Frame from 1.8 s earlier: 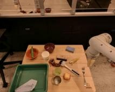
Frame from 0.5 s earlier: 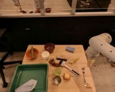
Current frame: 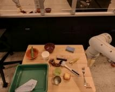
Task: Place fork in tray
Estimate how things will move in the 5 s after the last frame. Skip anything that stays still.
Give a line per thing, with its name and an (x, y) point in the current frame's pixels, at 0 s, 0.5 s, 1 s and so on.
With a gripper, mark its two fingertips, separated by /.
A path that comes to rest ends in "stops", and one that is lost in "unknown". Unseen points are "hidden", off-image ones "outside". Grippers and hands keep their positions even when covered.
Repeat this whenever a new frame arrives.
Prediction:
robot's right gripper: (88, 66)/(85, 53) (86, 66)/(87, 54) (82, 68)/(87, 58) (79, 69)/(85, 61) (79, 70)/(85, 61) (82, 72)/(90, 64) (82, 76)/(91, 70) (80, 77)/(90, 72) (80, 77)/(89, 72) (80, 79)/(90, 73) (80, 79)/(89, 73)

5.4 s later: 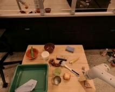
metal fork: (84, 76) (84, 76) (85, 77) (84, 77) (84, 77) (85, 76) (84, 74) (80, 73) (76, 73) (74, 72) (74, 72)
robot's right gripper: (79, 79)/(88, 73) (80, 79)/(86, 74) (83, 76)/(84, 75) (83, 76)/(84, 76) (83, 76)/(84, 76) (84, 75)/(85, 75) (84, 74)/(85, 73) (81, 73)/(81, 73) (76, 71)/(77, 70) (74, 71)/(75, 70) (74, 71)/(75, 70)

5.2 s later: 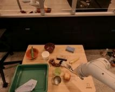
metal fork: (74, 72) (66, 72) (60, 72) (51, 73) hidden hidden hidden hidden hidden hidden hidden
robot's right gripper: (74, 71)/(75, 70) (66, 71)/(66, 70) (58, 71)/(59, 70) (51, 72)/(51, 71) (41, 74)/(41, 73) (41, 75)/(41, 74) (41, 75)/(41, 74) (39, 74)/(39, 73) (33, 73)/(34, 72) (29, 74)/(29, 73) (29, 73)/(29, 72)

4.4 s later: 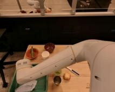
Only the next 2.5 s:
metal fork: hidden hidden (31, 73) (31, 73) (31, 75) (31, 80)
robot's right gripper: (29, 74)/(30, 73) (28, 74)/(29, 73) (29, 73)/(29, 72) (28, 76)/(31, 70) (27, 79)/(31, 67) (27, 79)/(31, 67)

